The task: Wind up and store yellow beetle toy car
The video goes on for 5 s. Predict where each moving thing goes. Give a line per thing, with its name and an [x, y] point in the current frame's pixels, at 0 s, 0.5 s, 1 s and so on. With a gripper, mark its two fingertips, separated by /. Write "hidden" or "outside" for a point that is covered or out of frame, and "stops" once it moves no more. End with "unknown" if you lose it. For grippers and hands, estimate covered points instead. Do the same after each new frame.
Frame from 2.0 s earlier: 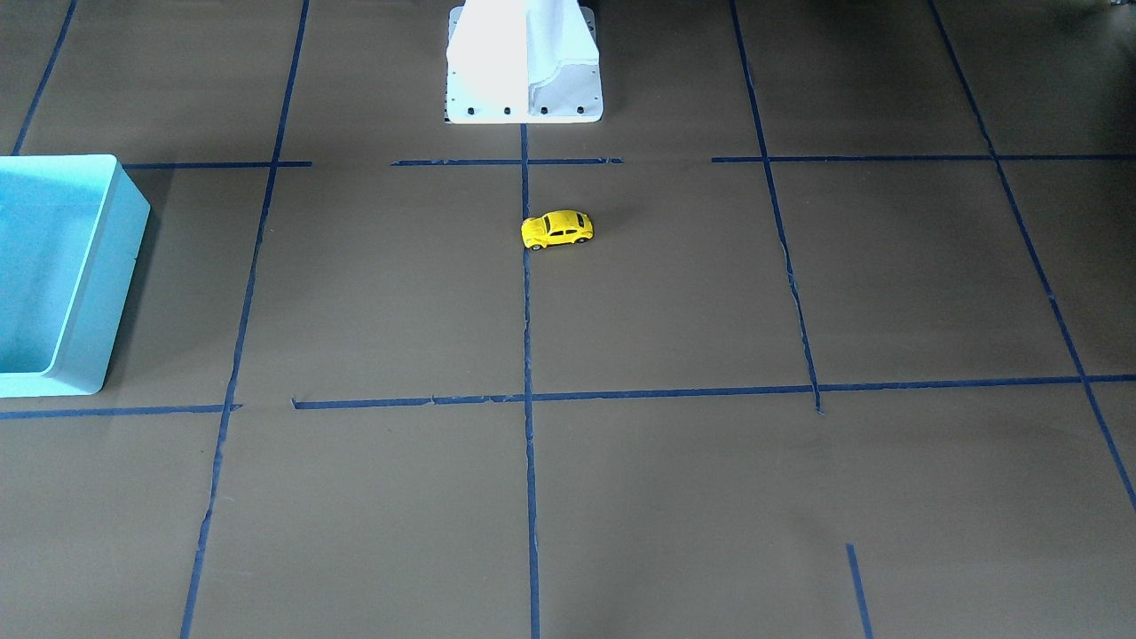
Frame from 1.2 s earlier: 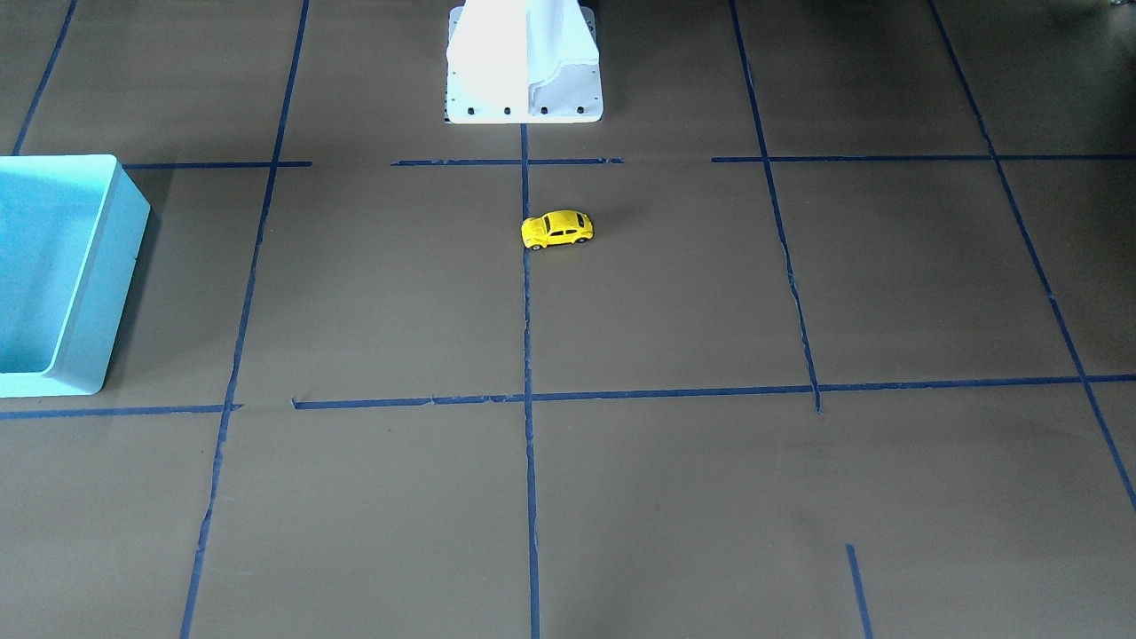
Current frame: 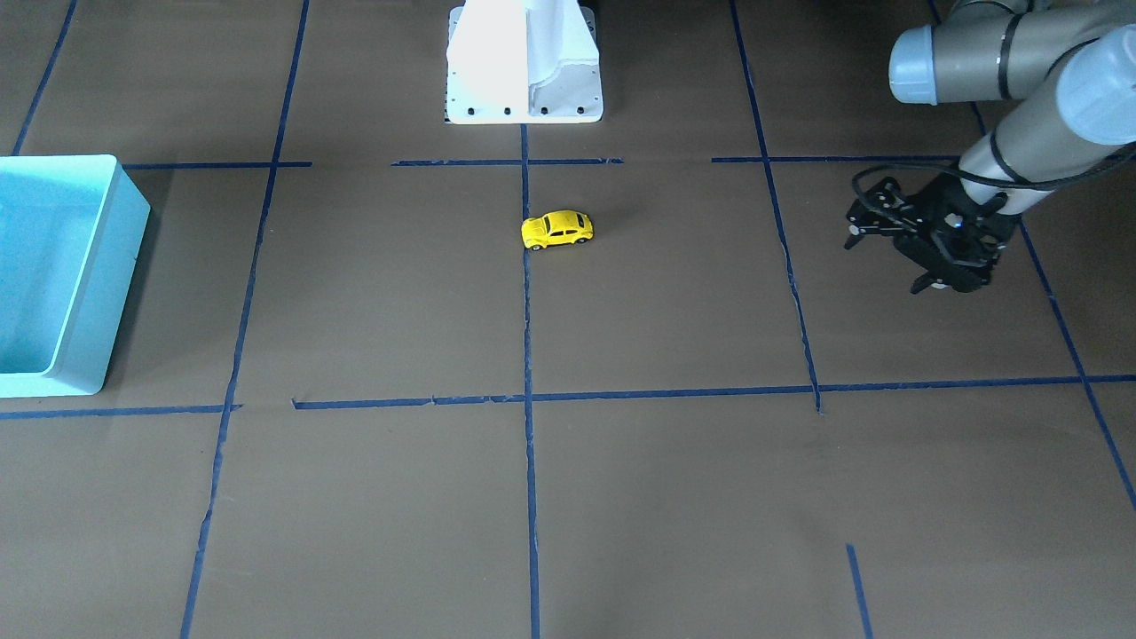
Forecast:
yellow beetle toy car: [557, 229] [557, 229] [557, 229] [557, 229] [557, 229] [557, 229] [557, 229] [553, 233] [547, 240] [530, 254] [513, 268]
robot's left gripper: [914, 287]/[852, 247] [754, 264]/[708, 211] [613, 216]/[585, 160] [526, 216]/[508, 158] [526, 242]/[523, 190] [545, 259]/[538, 209] [542, 250]/[534, 204] [546, 255]/[540, 216] [532, 260]/[529, 234] [501, 288]/[502, 260] [488, 289]/[490, 261]

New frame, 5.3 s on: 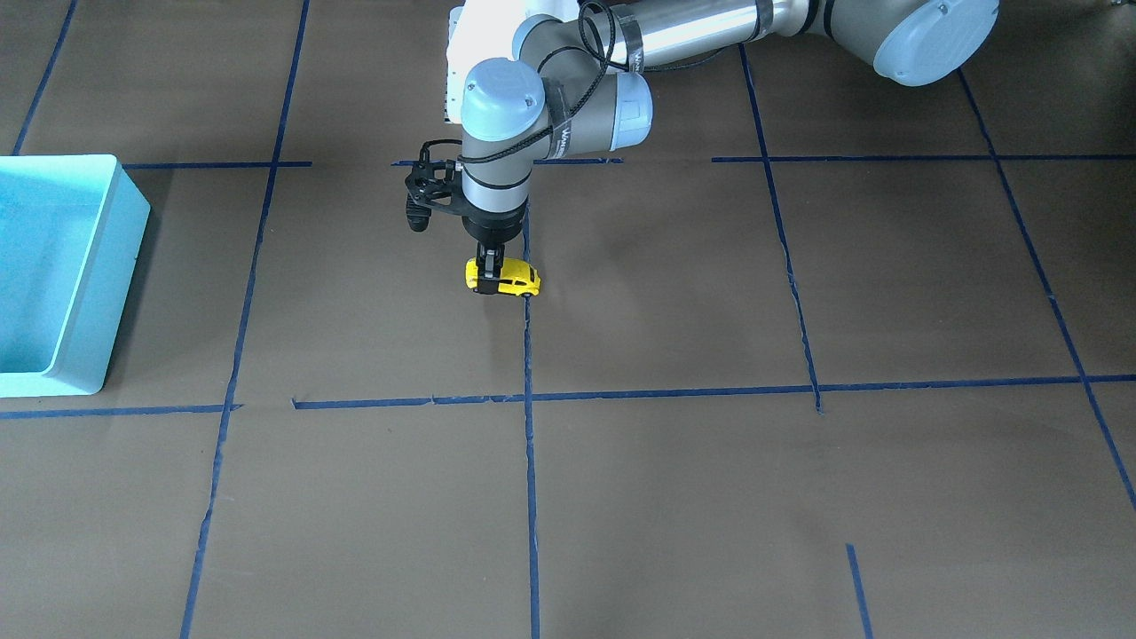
yellow beetle toy car: [502, 277] [505, 282] [511, 283] [518, 281] [532, 281] [551, 282] [570, 280] [588, 278] [605, 277] [623, 275] [615, 275]
robot's left gripper: [486, 293]/[489, 265] [487, 299]/[489, 272] [494, 302]/[497, 274] [500, 298]/[502, 270] [510, 300]/[513, 272] [532, 303]/[533, 274] [553, 300]/[554, 271] [571, 296]/[571, 267] [587, 295]/[588, 267] [605, 293]/[606, 264] [618, 293]/[619, 265]

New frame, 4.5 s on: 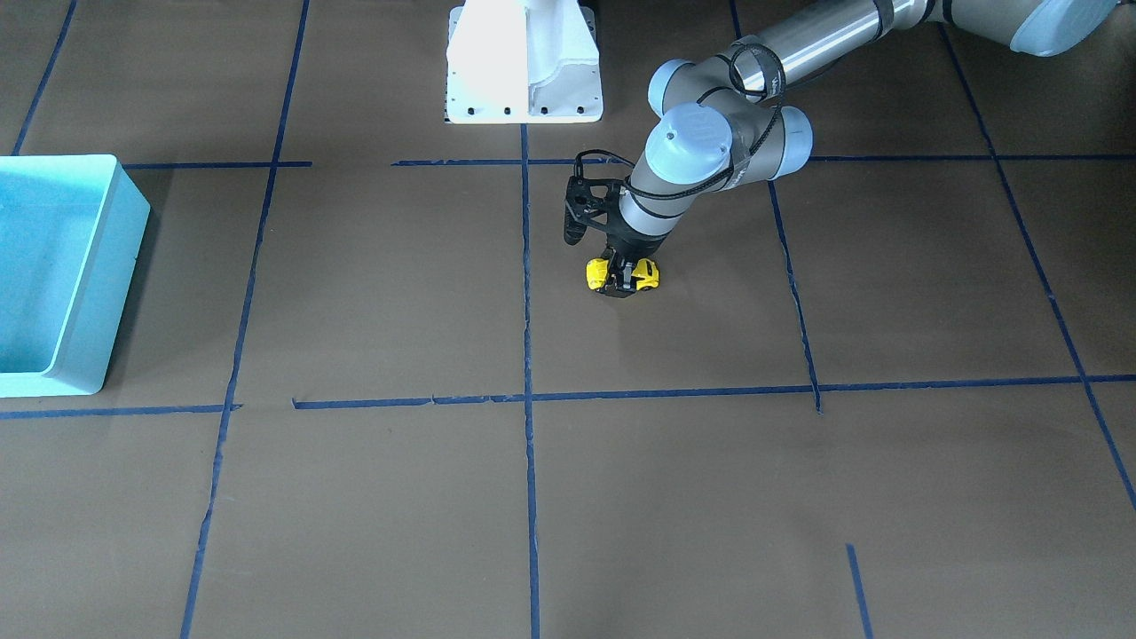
yellow beetle toy car: [623, 275] [615, 275] [606, 275] [507, 277] [361, 279] [215, 281] [167, 282] stops
robot's left gripper: [605, 293]/[606, 264] [618, 293]/[619, 265] [620, 296]/[623, 258] [622, 301]/[626, 249] [634, 309]/[636, 257] [679, 331]/[674, 277] [766, 374]/[746, 316] [862, 388]/[827, 329] [1062, 362]/[1004, 313] outside outside
robot's right gripper: outside outside outside outside outside outside outside outside outside outside [68, 226]/outside

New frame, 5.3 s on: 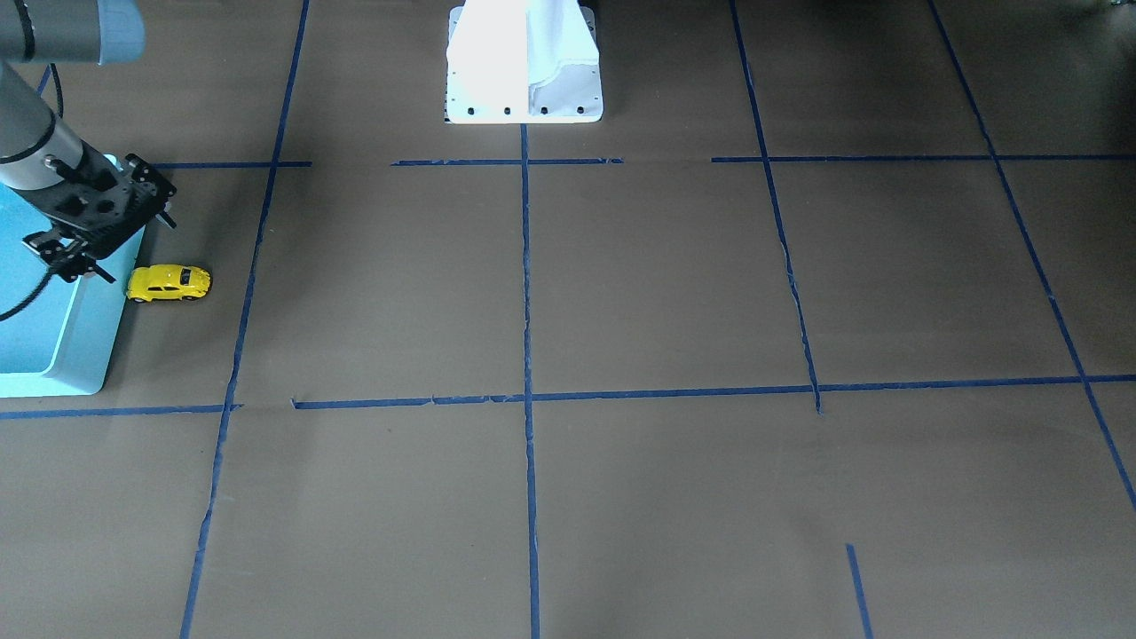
yellow beetle toy car: [169, 282] [169, 282] [169, 282] [169, 282] [169, 282] [163, 282] [146, 282] [99, 246] [48, 212] [15, 219] [11, 233]
robot's right gripper: [161, 231]/[104, 282] [177, 250]/[149, 306] [169, 242]/[150, 296] [163, 251]/[145, 303] [174, 254]/[159, 306] [181, 266]/[168, 313] [163, 285]/[154, 313] [142, 238]/[127, 266] [42, 197]/[26, 226] outside outside

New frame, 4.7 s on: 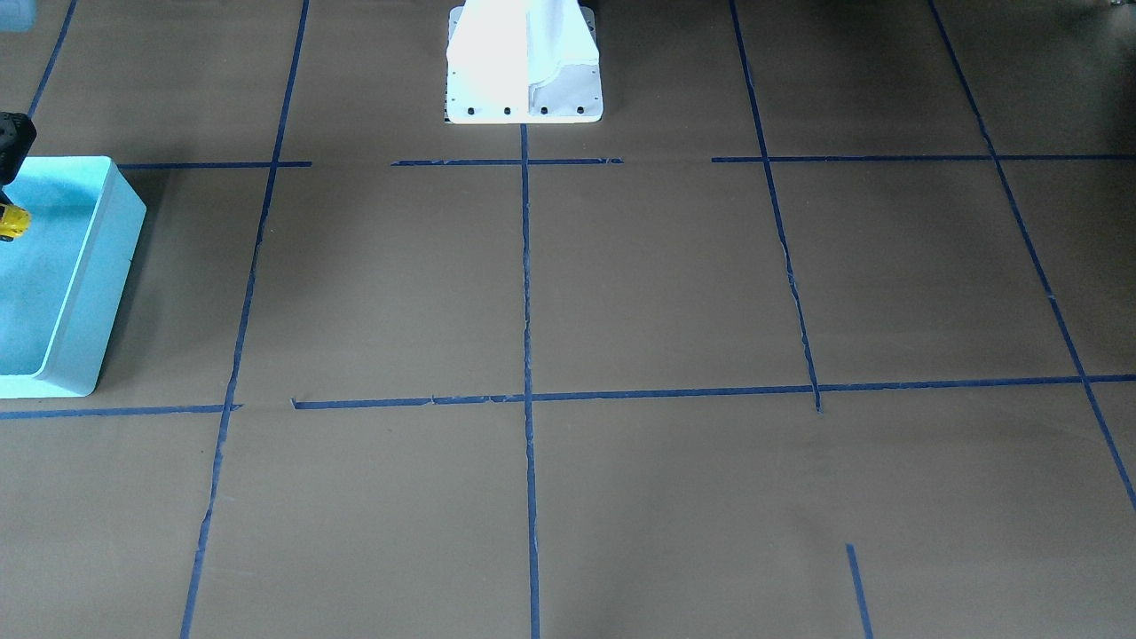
yellow beetle toy car: [4, 222] [14, 239] [26, 254] [39, 266] stops
robot's right gripper: outside [6, 239]/outside [39, 254]/[26, 281] [50, 262]/[36, 290] [48, 230]/[23, 282] outside outside outside outside outside outside

